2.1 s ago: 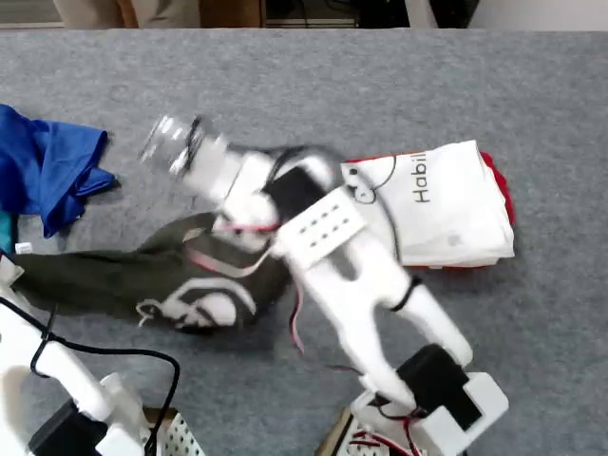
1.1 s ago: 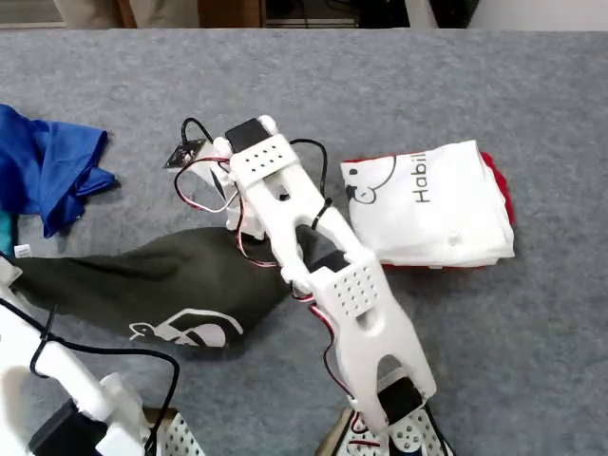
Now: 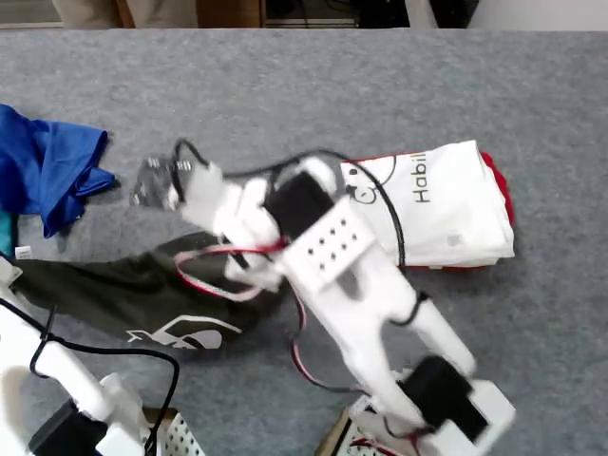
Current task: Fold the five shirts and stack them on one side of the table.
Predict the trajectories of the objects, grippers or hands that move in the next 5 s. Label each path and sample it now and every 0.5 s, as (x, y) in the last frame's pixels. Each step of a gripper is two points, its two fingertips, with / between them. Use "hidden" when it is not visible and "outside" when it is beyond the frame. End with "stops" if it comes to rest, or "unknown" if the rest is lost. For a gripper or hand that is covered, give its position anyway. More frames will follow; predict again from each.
dark green T-shirt: (173, 292) (173, 293) (175, 292) (175, 292) (175, 292) (175, 293) (175, 293) (178, 281) (185, 241) stops
left gripper: (8, 267)/(12, 263) (8, 267)/(12, 263) (8, 267)/(12, 263) (8, 267)/(12, 263) (8, 267)/(12, 263) (8, 267)/(12, 263) (8, 267)/(12, 263) (6, 261)/(11, 258) (1, 241)/(6, 238) (2, 235)/(7, 231) (2, 235)/(5, 232)
right gripper: (261, 281)/(267, 276) (283, 319)/(292, 303) (258, 274)/(280, 249) (241, 230)/(272, 212) (250, 245)/(279, 228) (254, 260)/(275, 245) (259, 256)/(268, 250) (269, 225)/(275, 222) (268, 136)/(273, 132) (271, 125)/(276, 122) (271, 125)/(276, 122)

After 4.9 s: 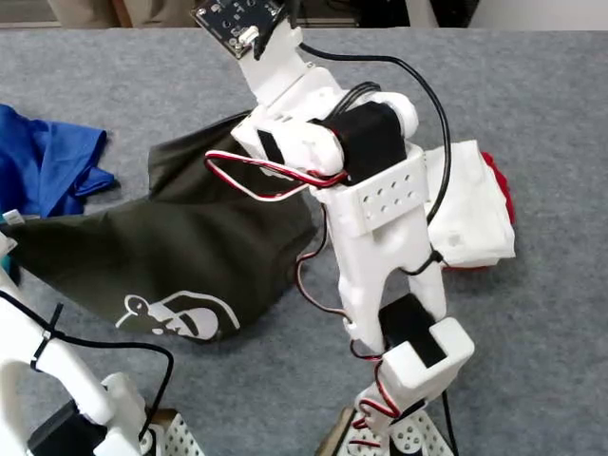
dark green T-shirt: (186, 237) (181, 238) (179, 238) (182, 250) (186, 262) (190, 274) (193, 263) (207, 251) (226, 227) (217, 184) (205, 180)
left gripper: (2, 235)/(7, 231) (0, 238)/(0, 235) (0, 241)/(0, 237) (2, 250)/(3, 246) (3, 258)/(7, 255) (5, 267)/(10, 264) (2, 270)/(4, 267) (0, 285)/(1, 282) (0, 273)/(1, 269) (0, 207)/(0, 203) (0, 226)/(0, 222)
right gripper: (271, 125)/(276, 122) (271, 125)/(276, 122) (271, 125)/(276, 122) (288, 151)/(293, 145) (304, 176)/(309, 168) (321, 201)/(326, 192) (325, 160)/(331, 147) (337, 118)/(345, 102) (348, 56)/(360, 45) (335, 0)/(348, 0) (357, 0)/(370, 0)

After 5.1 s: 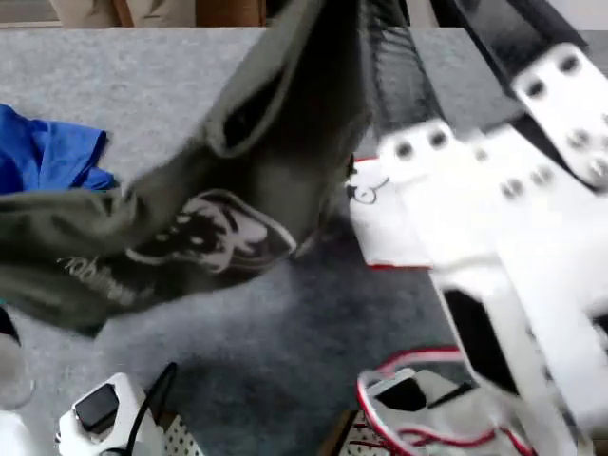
dark green T-shirt: (204, 185) (272, 243) (214, 233) (203, 194) (199, 192) (223, 221) (232, 238) (237, 243) stops
left gripper: (0, 237)/(0, 234) (0, 265)/(0, 261) (0, 217)/(1, 213) (14, 122)/(20, 119) (11, 120)/(17, 117) (49, 183)/(55, 181) (76, 231)/(82, 229) (95, 268)/(101, 266) (110, 301)/(116, 299) (114, 313)/(120, 312) (111, 318)/(130, 324)
right gripper: (367, 0)/(380, 0) (441, 24)/(454, 9) (258, 0)/(270, 0) (232, 0)/(239, 0) (239, 0)/(247, 0) (283, 54)/(290, 51) (308, 102)/(314, 99) (328, 170)/(335, 166) (368, 248)/(375, 244) (379, 279)/(385, 275) (376, 286)/(391, 276)

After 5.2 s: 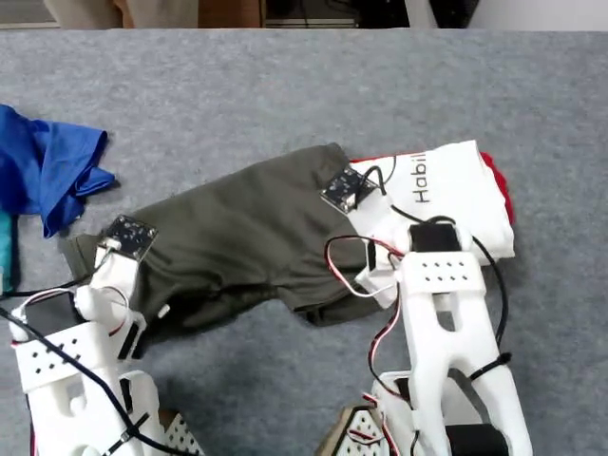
dark green T-shirt: (241, 245) (242, 247) (242, 247) (242, 247) (242, 247) (240, 247) (234, 249) (216, 256) (210, 259) stops
left gripper: (110, 320)/(136, 329) (80, 303)/(111, 310) (76, 273)/(112, 263) (93, 274)/(132, 254) (107, 294)/(140, 274) (121, 292)/(130, 284) (112, 288)/(118, 283) (71, 284)/(77, 279) (51, 285)/(65, 273) (49, 292)/(71, 275) (47, 299)/(73, 281)
right gripper: (374, 287)/(394, 275) (374, 253)/(403, 236) (351, 205)/(381, 189) (324, 165)/(355, 153) (318, 165)/(348, 154) (321, 162)/(341, 152) (333, 150)/(353, 142) (330, 149)/(352, 141) (322, 151)/(347, 141) (317, 194)/(343, 181) (315, 264)/(340, 246)

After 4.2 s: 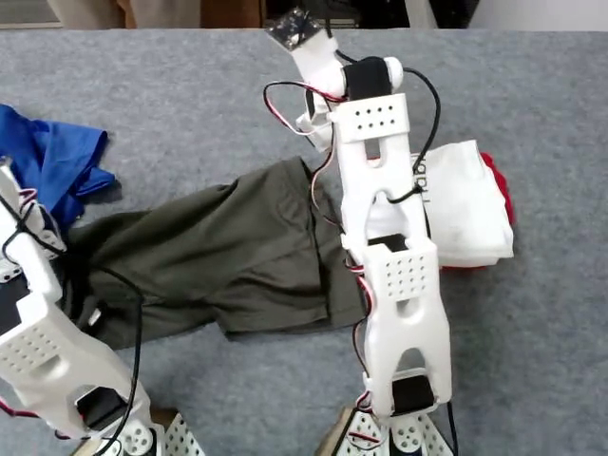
left gripper: (49, 288)/(70, 271) (48, 295)/(72, 277) (47, 302)/(74, 284) (69, 323)/(93, 304) (73, 323)/(94, 307) (77, 320)/(91, 308) (80, 316)/(91, 306) stops
right gripper: (319, 152)/(345, 142) (316, 222)/(342, 207) (313, 292)/(338, 273) (319, 307)/(339, 290) (331, 294)/(338, 288) (343, 287)/(350, 282) (358, 280)/(365, 275) (363, 265)/(374, 259) (321, 219)/(342, 208) (309, 193)/(328, 183) (318, 181)/(327, 177)

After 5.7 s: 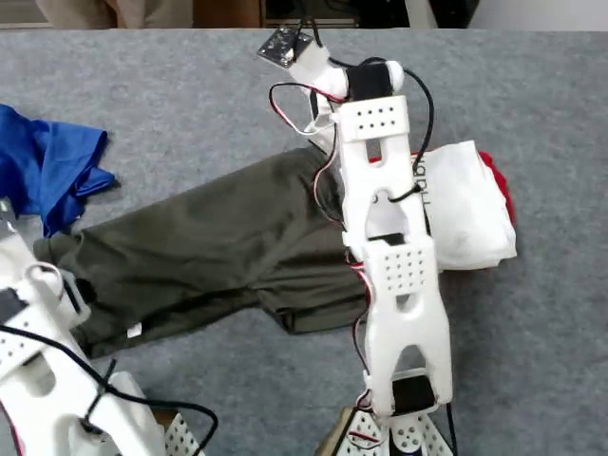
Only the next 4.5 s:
left gripper: (68, 314)/(91, 292) (82, 343)/(103, 333) (93, 343)/(101, 339) (88, 337)/(94, 334) (80, 333)/(85, 330) (77, 334)/(92, 327) (70, 331)/(98, 318) (55, 321)/(86, 302) (55, 321)/(86, 302) (55, 319)/(82, 299)
right gripper: (320, 155)/(334, 148) (331, 219)/(353, 204) (349, 276)/(367, 258) (360, 289)/(369, 279) (354, 291)/(361, 284) (327, 292)/(336, 278) (329, 305)/(339, 285) (332, 318)/(337, 297) (326, 332)/(328, 313) (324, 314)/(326, 306)

